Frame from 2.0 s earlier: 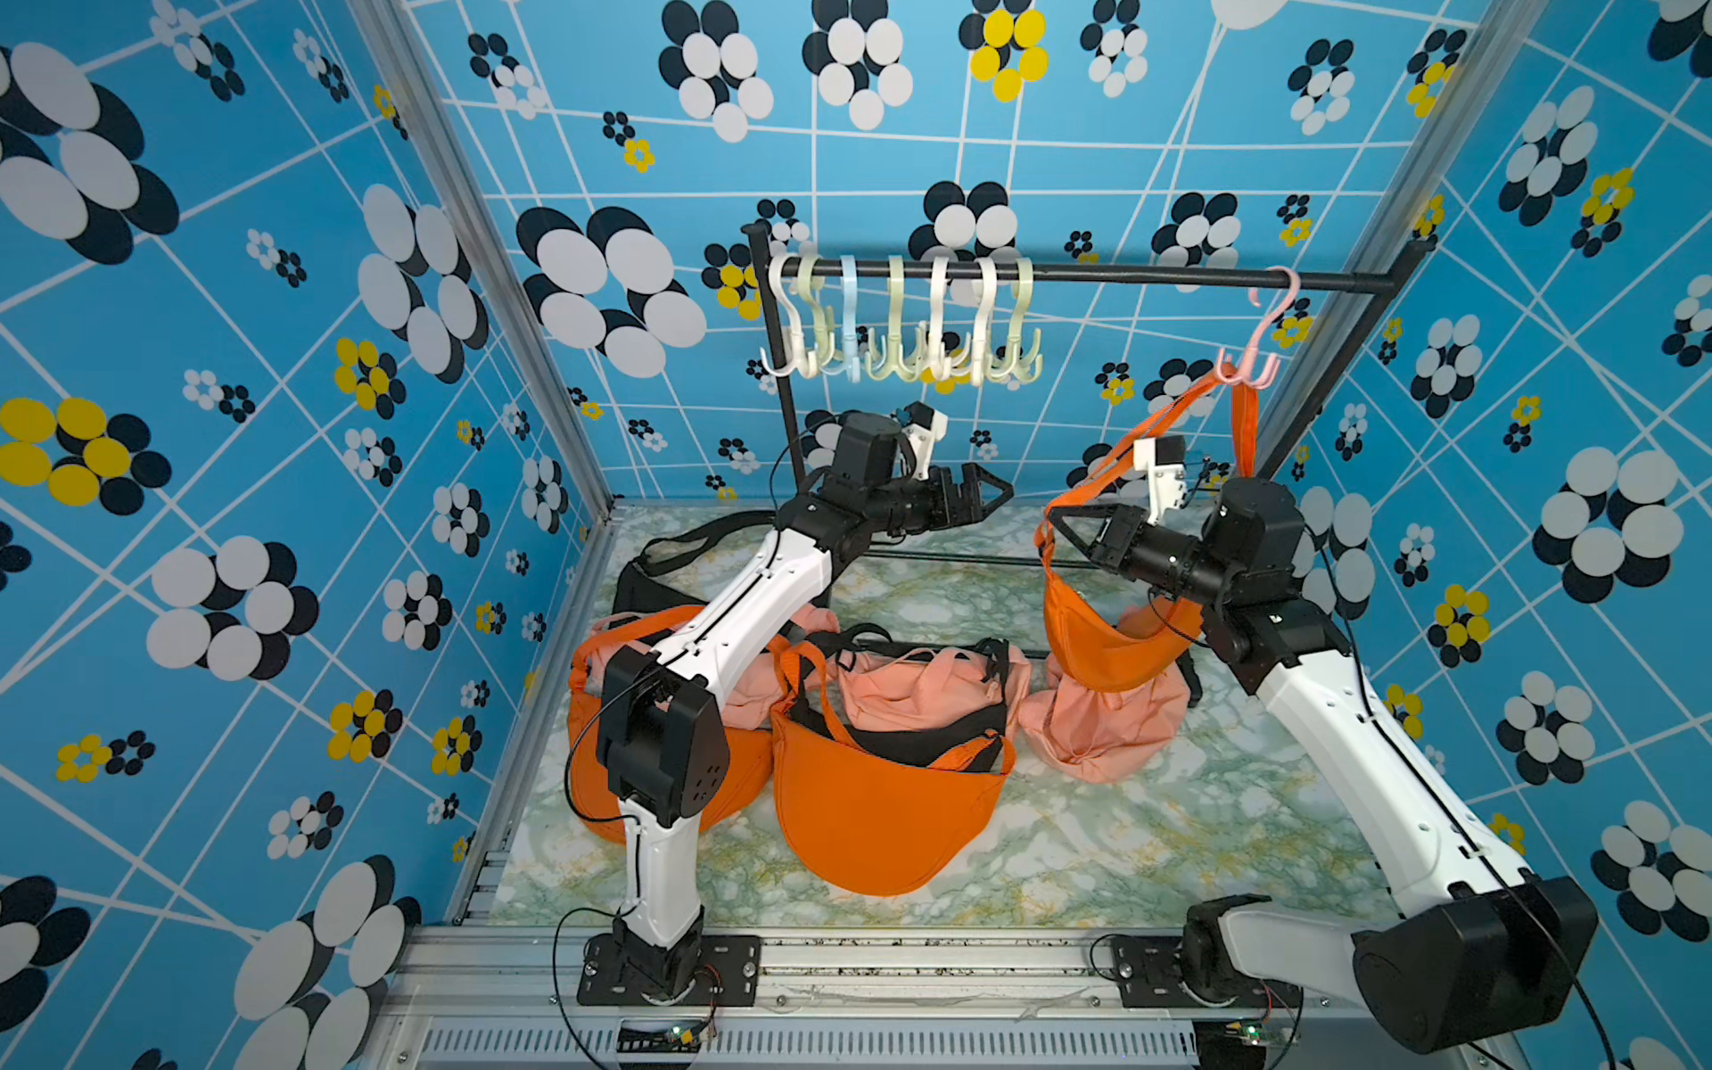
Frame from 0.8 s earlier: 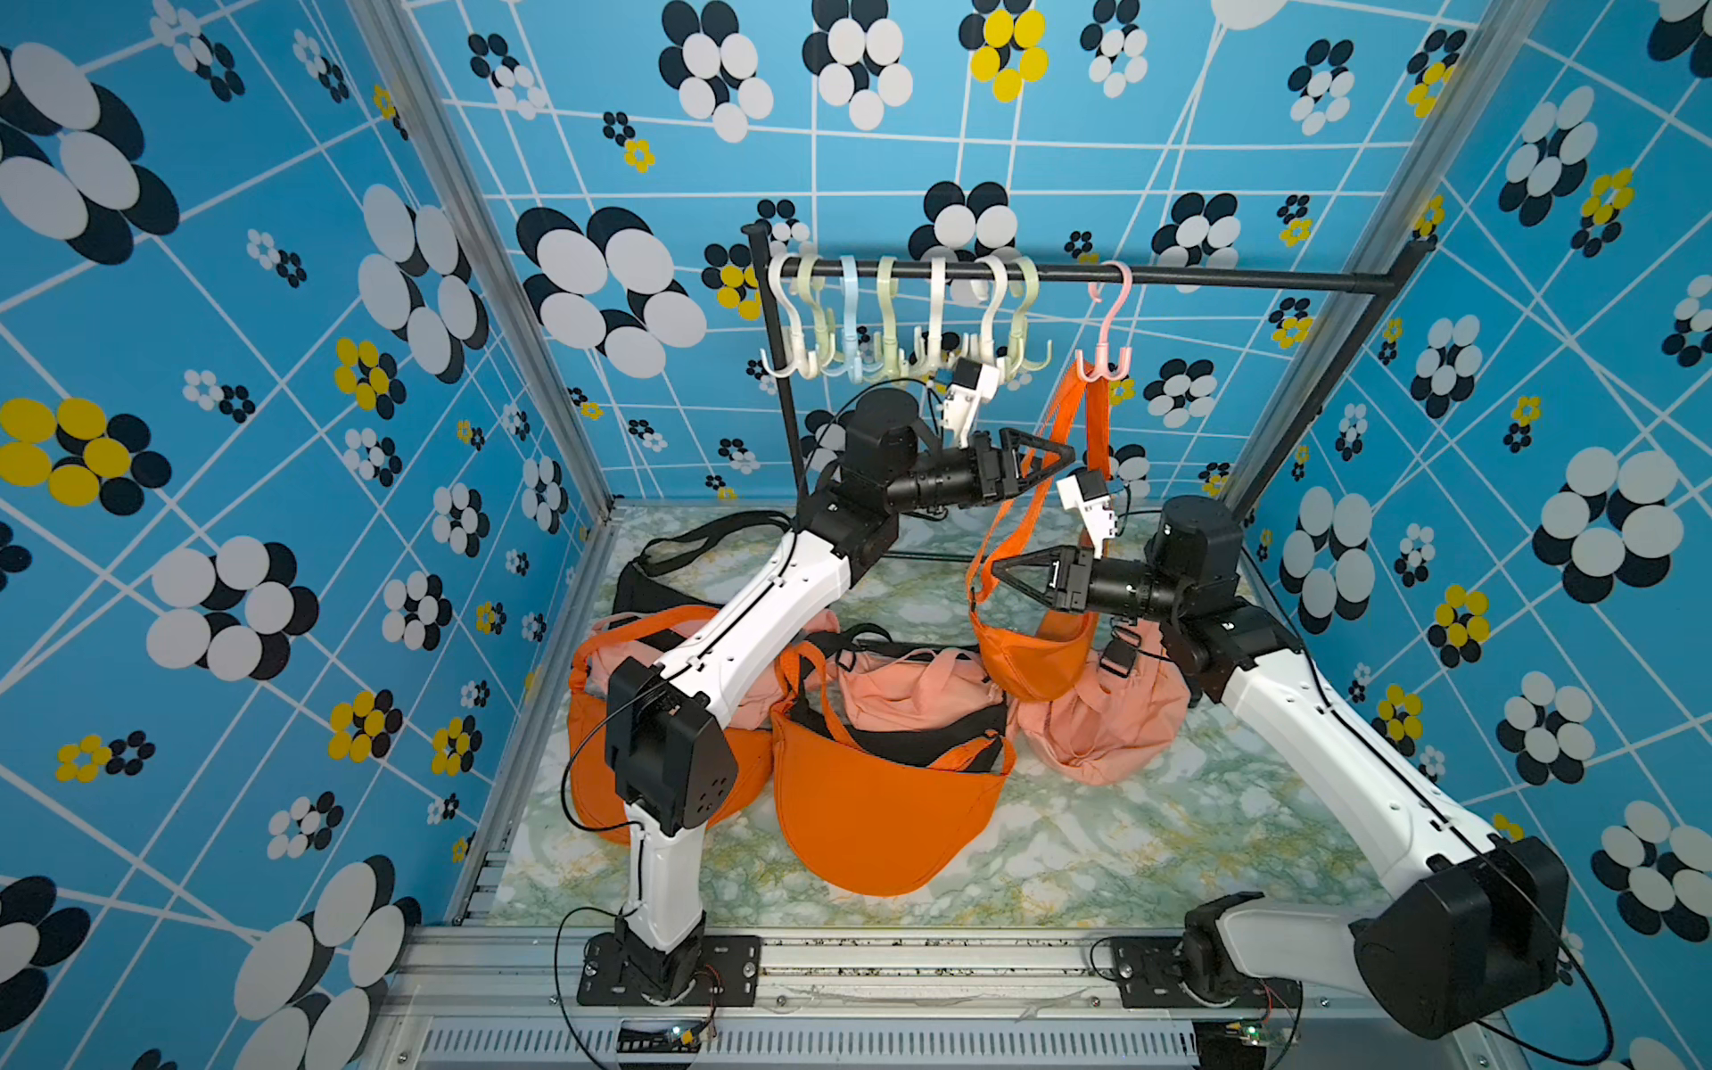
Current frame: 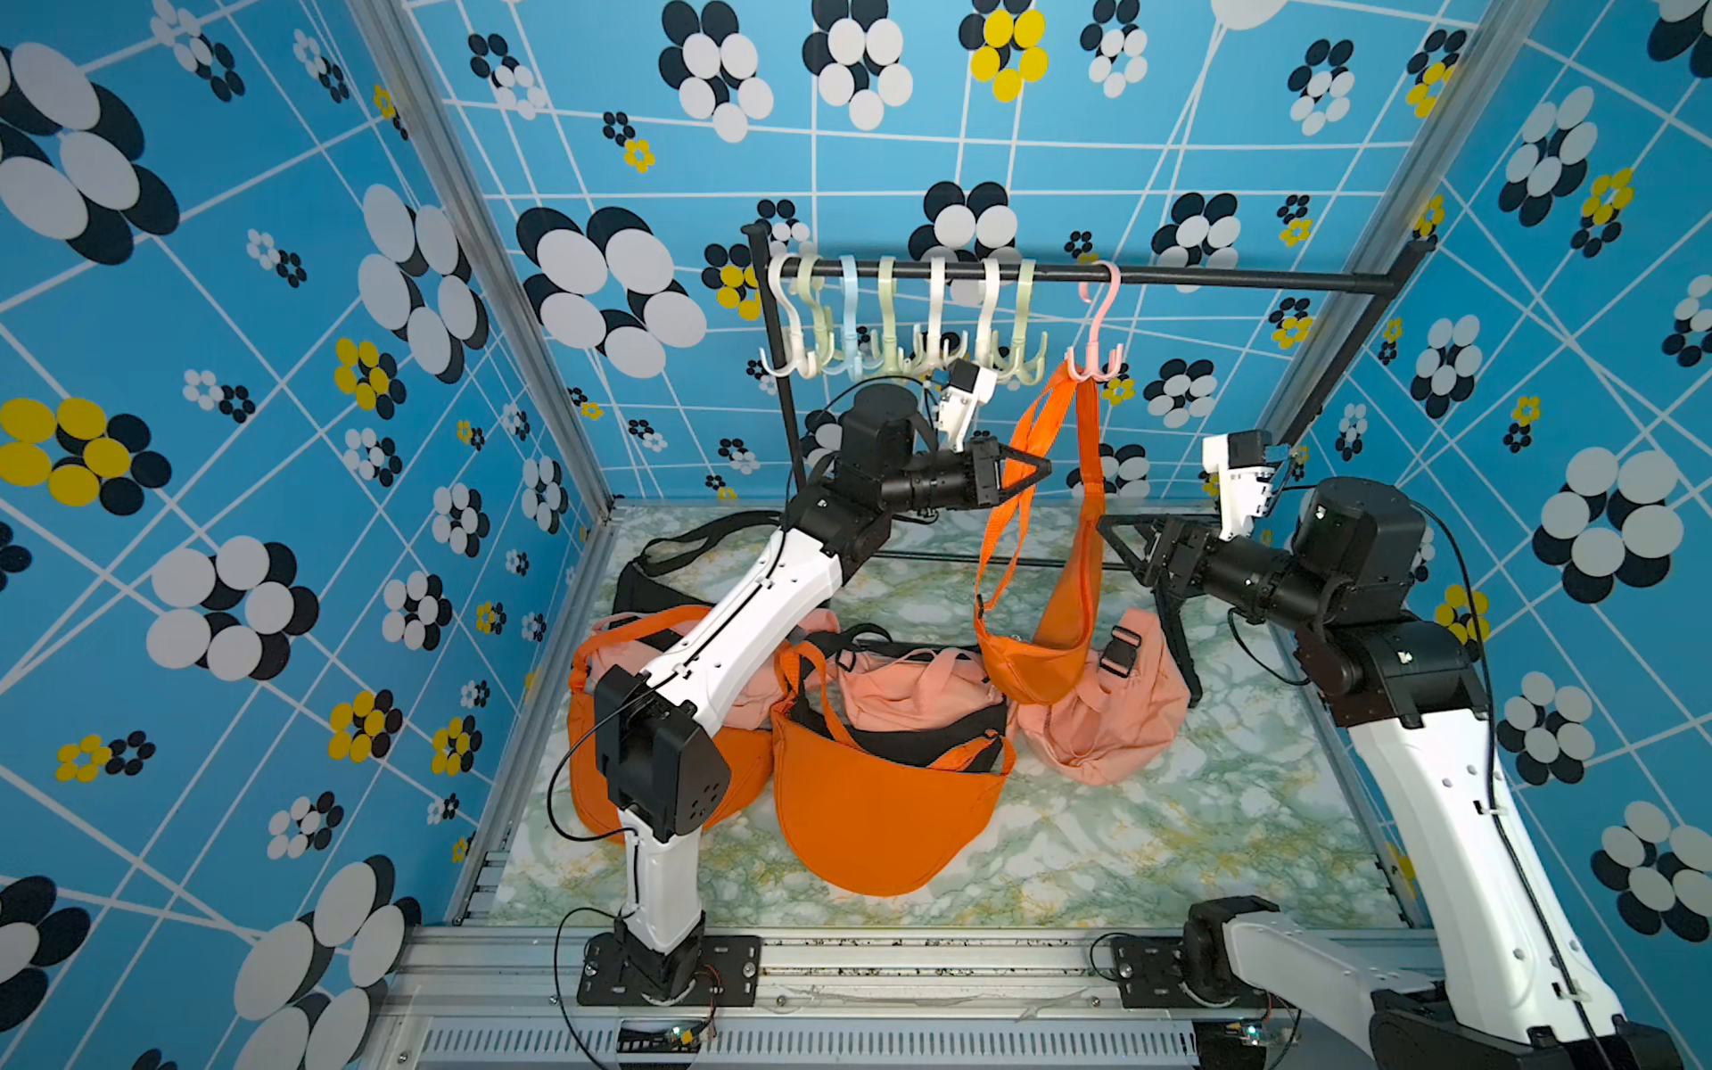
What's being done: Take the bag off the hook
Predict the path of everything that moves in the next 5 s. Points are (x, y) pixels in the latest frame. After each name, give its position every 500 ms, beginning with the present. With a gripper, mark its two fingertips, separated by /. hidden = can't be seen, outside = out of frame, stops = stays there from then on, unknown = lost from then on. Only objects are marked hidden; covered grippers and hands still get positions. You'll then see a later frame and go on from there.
orange crescent bag: (1041, 583) (1033, 575) (1030, 572) (1030, 572) (1030, 562) (1041, 528) (1054, 489) (1047, 471) (1036, 477) (1025, 497) (1058, 515)
pale green hook: (1019, 326) (1019, 324) (1019, 324) (1019, 324) (1017, 322) (1017, 316) (1017, 309) (1018, 303) (1024, 308) (1029, 308) (1051, 307)
robot's left gripper: (1049, 467)/(1049, 467) (1041, 462)/(1041, 462) (1046, 450)/(1046, 450) (1048, 451)/(1048, 451) (1044, 434)/(1045, 434) (1049, 425)/(1050, 425) (1057, 384)/(1057, 384) (1054, 379)/(1054, 379) (1059, 381)/(1059, 381) stops
robot's right gripper: (1099, 522)/(1135, 522) (1079, 422)/(1098, 434) (1074, 377)/(1081, 387) (1060, 430)/(1073, 436) (1067, 406)/(1067, 407) (1148, 363)/(1149, 363) (1167, 303)/(1167, 303) (1105, 341)/(1106, 342) (1073, 330)/(1074, 330) (1085, 363)/(1086, 364) (1107, 416)/(1108, 416)

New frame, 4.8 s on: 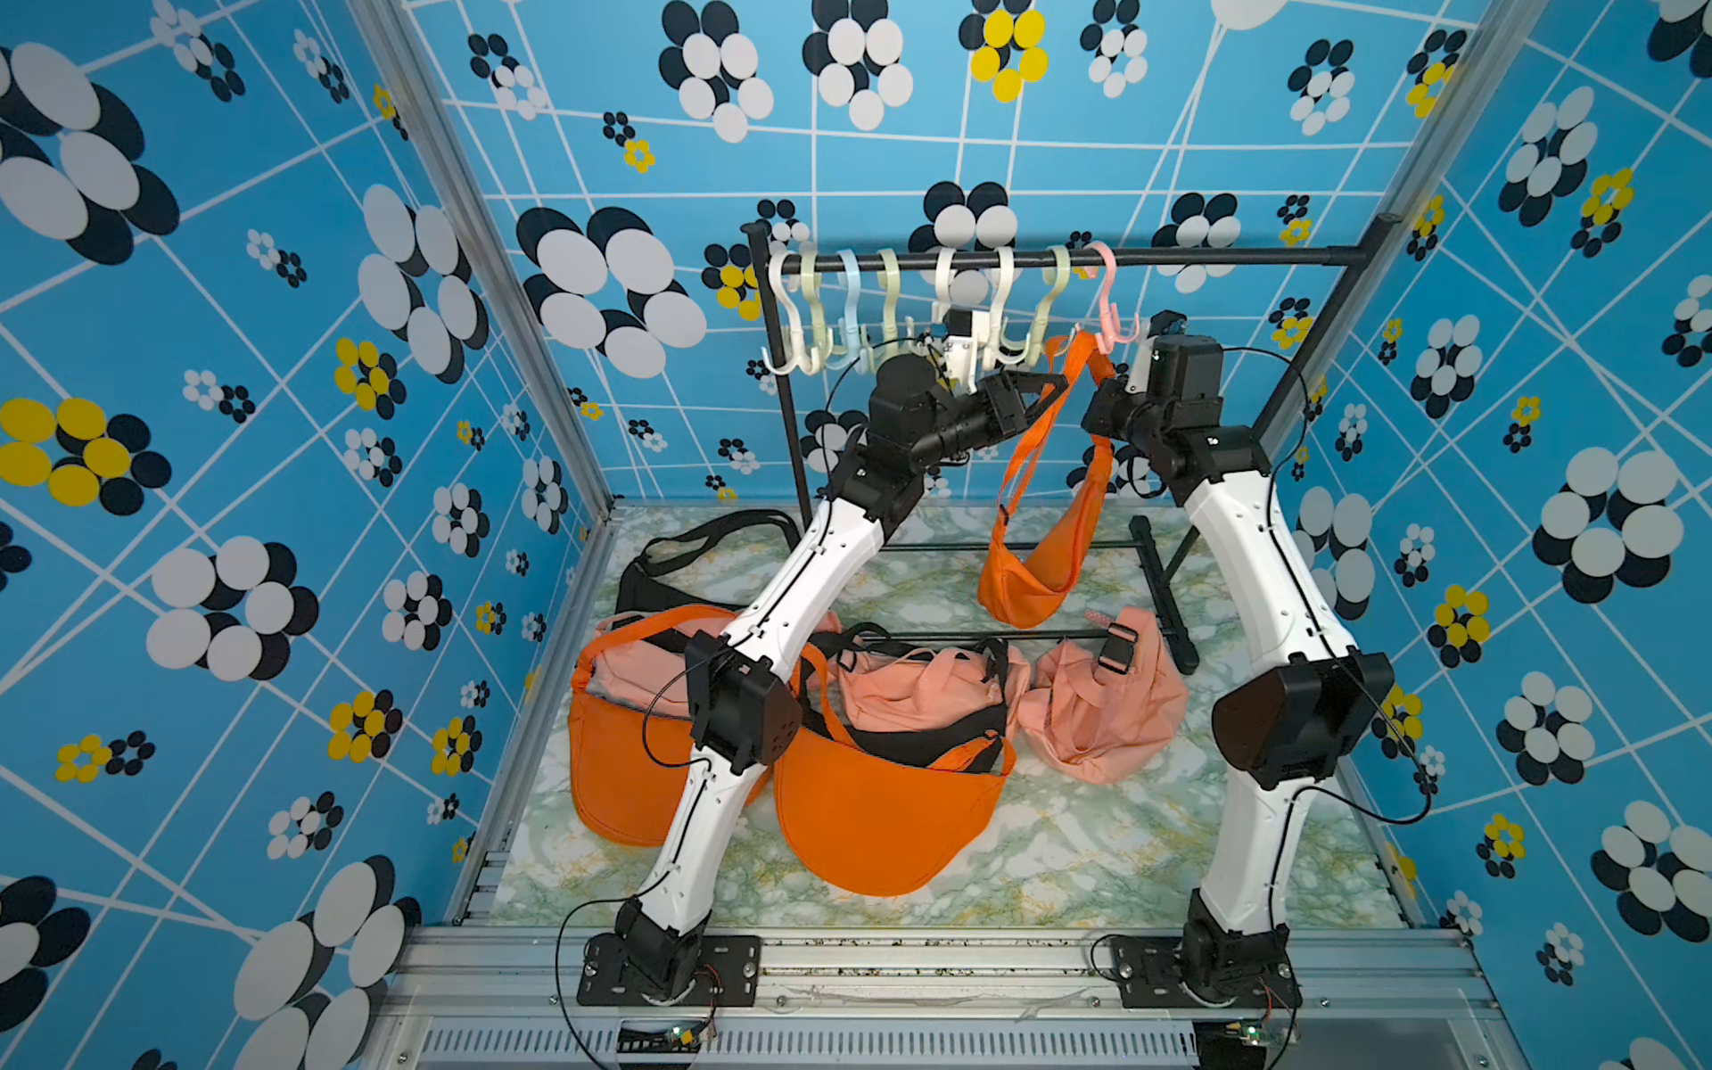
orange crescent bag: (1046, 522) (1082, 502) (1107, 516) (1094, 519) (1081, 521) (1082, 528) (1072, 530) (1059, 511) (1087, 493) (1093, 510) (1124, 493)
pink hook: (1105, 302) (1123, 306) (1137, 316) (1139, 318) (1137, 318) (1152, 320) (1164, 315) (1164, 310) (1172, 310) stops
pale green hook: (1043, 308) (1065, 306) (1073, 316) stops
robot's left gripper: (1054, 388)/(1067, 380) (1046, 405)/(1080, 389) (1022, 413)/(1077, 419) (1049, 411)/(1076, 418) (1057, 418)/(1057, 418) (1074, 428)/(1074, 428) (1086, 440)/(1098, 444) (1075, 439)/(1108, 445) (1021, 441)/(1060, 442) (1007, 445)/(1046, 445) (1003, 464)/(1042, 463)
robot's right gripper: (1102, 395)/(1103, 395) (1153, 408)/(1154, 408) (1163, 403)/(1164, 403) (1167, 399)/(1168, 400) (1166, 400)/(1167, 400) (1164, 400)/(1165, 401) (1173, 373)/(1210, 404) (1120, 493)/(1175, 508) (1083, 481)/(1137, 487) (1135, 418)/(1137, 418) (1185, 288)/(1186, 289)

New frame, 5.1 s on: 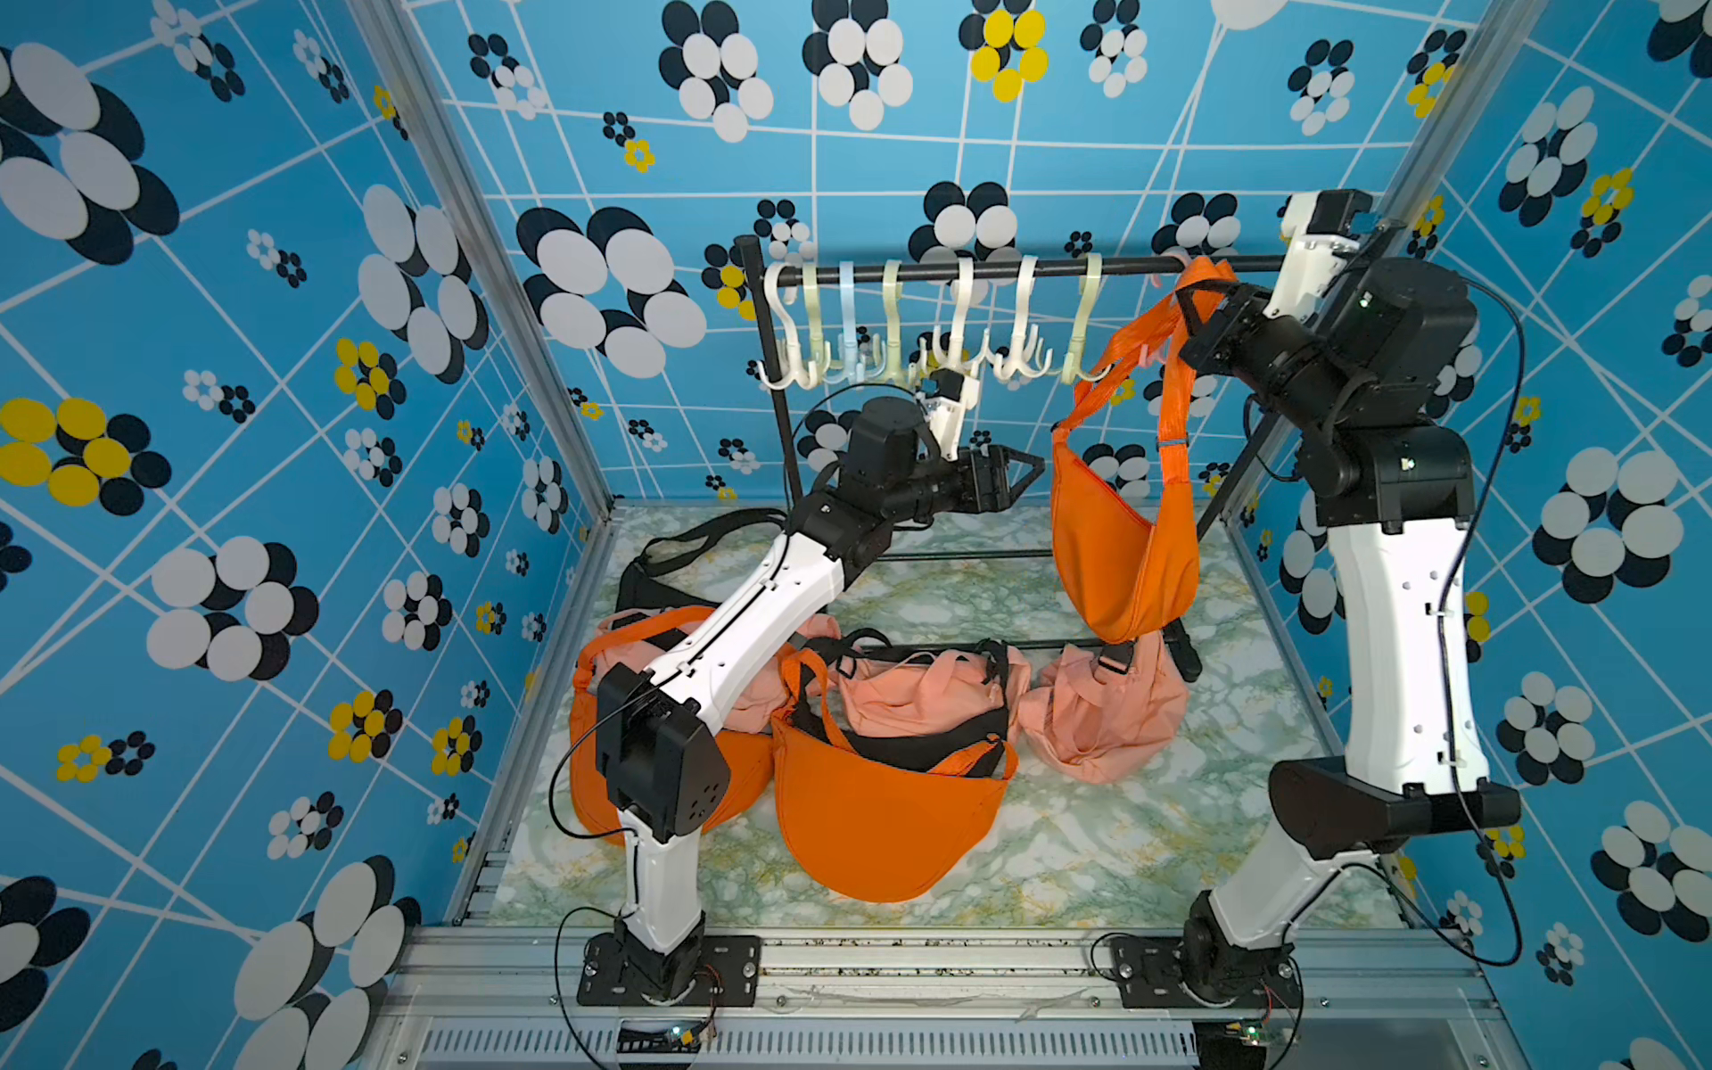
orange crescent bag: (1129, 490) (1086, 423) (1128, 423) (1152, 431) (1151, 453) (1150, 475) (1157, 466) (1148, 467) (1109, 594) (1096, 704) (1096, 748)
pink hook: (1180, 300) (1169, 294) (1182, 296) (1185, 299) (1173, 304) (1161, 309) (1156, 310) stops
robot's left gripper: (1002, 465)/(1041, 464) (1002, 470)/(1047, 469) (1006, 476)/(1057, 476) (1009, 472)/(1060, 471) (1020, 472)/(1073, 475) (1061, 492)/(1115, 494) (1088, 484)/(1089, 484) (1072, 417)/(1074, 418) (1021, 565)/(1023, 566) (1028, 672)/(1030, 672) (1027, 735)/(1053, 741)
robot's right gripper: (1180, 285)/(1181, 286) (1151, 267)/(1152, 268) (1189, 237)/(1190, 238) (1234, 256)/(1235, 256) (1207, 293)/(1208, 293) (1228, 296)/(1229, 297) (1232, 309)/(1233, 310) (1176, 275)/(1177, 275) (1182, 413)/(1182, 413) (1076, 609)/(1077, 610) (1098, 629)/(1099, 629)

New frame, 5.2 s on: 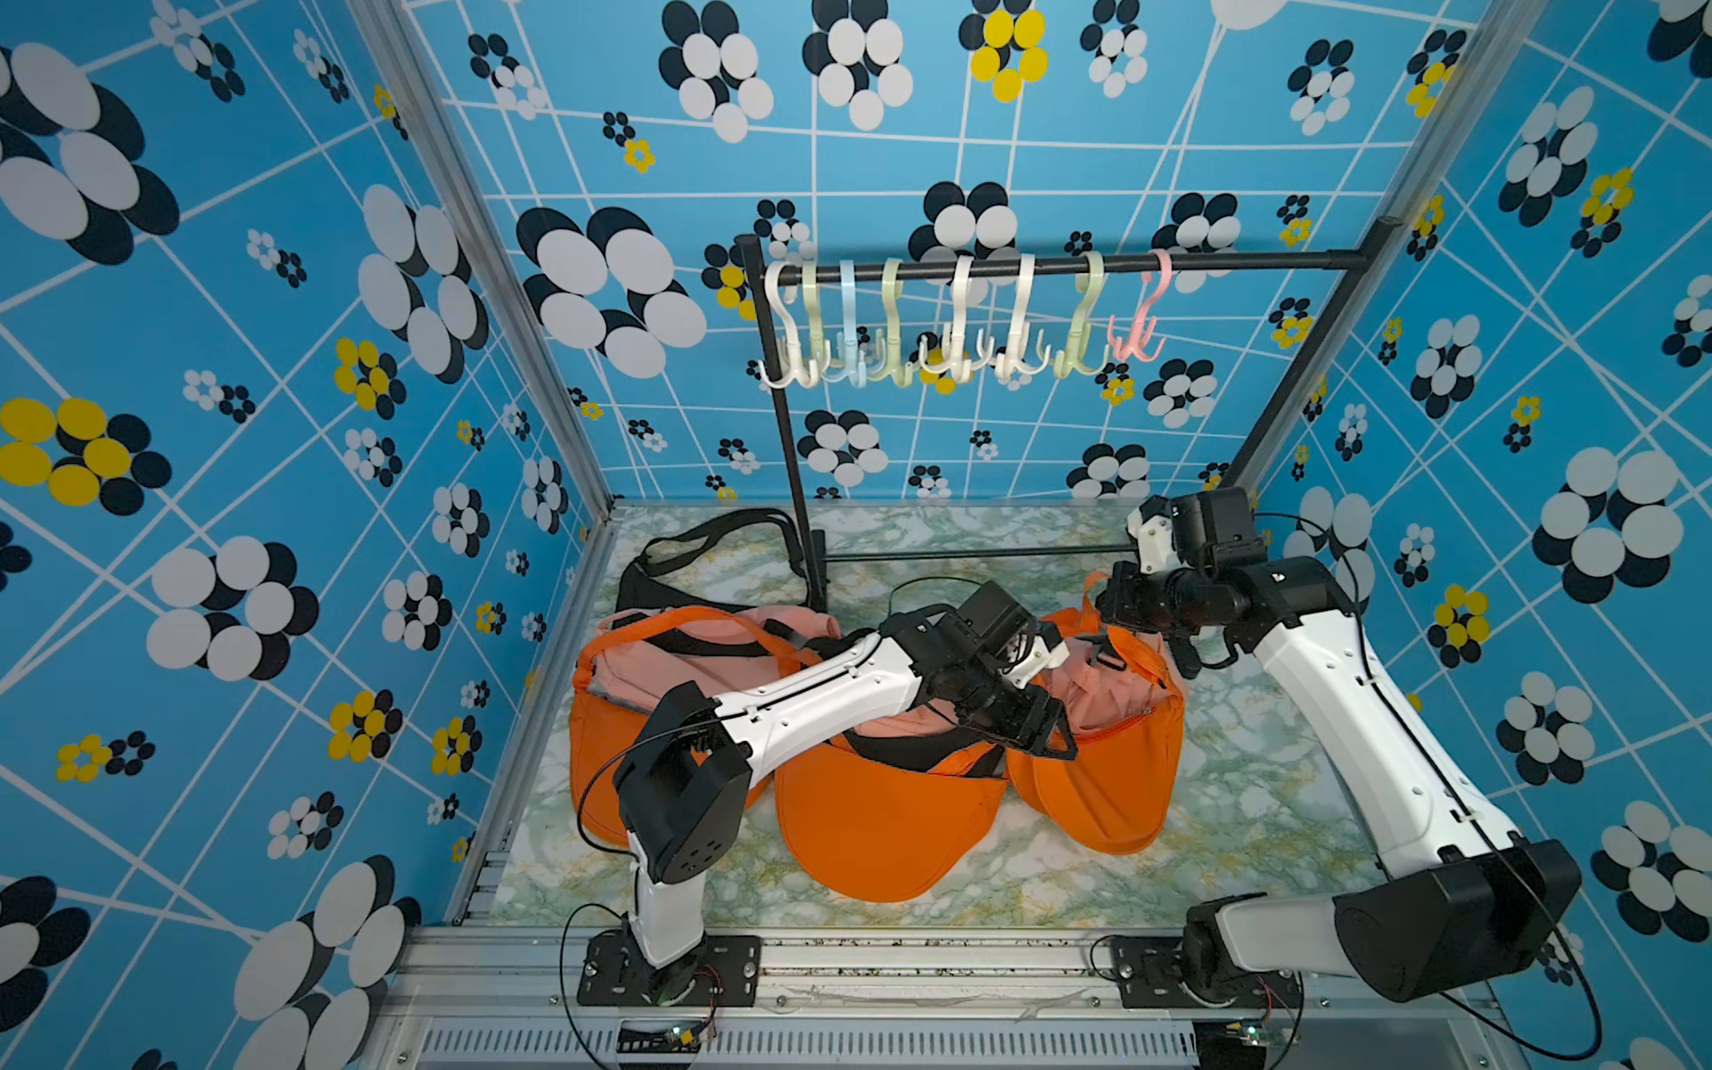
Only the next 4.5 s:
robot's left gripper: (1036, 744)/(1074, 755) (1039, 742)/(1081, 754) (1006, 734)/(1057, 750) (988, 717)/(1030, 731) (1042, 750)/(1042, 750) (1011, 738)/(1069, 761) (834, 586)/(899, 591) (712, 658)/(783, 667) (690, 671)/(755, 676) (681, 656)/(742, 655)
robot's right gripper: (1098, 603)/(1099, 604) (1104, 619)/(1165, 632) (1133, 705)/(1202, 744) (1125, 742)/(1165, 774) (1173, 713)/(1185, 723) (1155, 691)/(1218, 737) (1162, 593)/(1227, 625) (1130, 637)/(1198, 654) (1125, 640)/(1192, 651) (1116, 645)/(1182, 652)

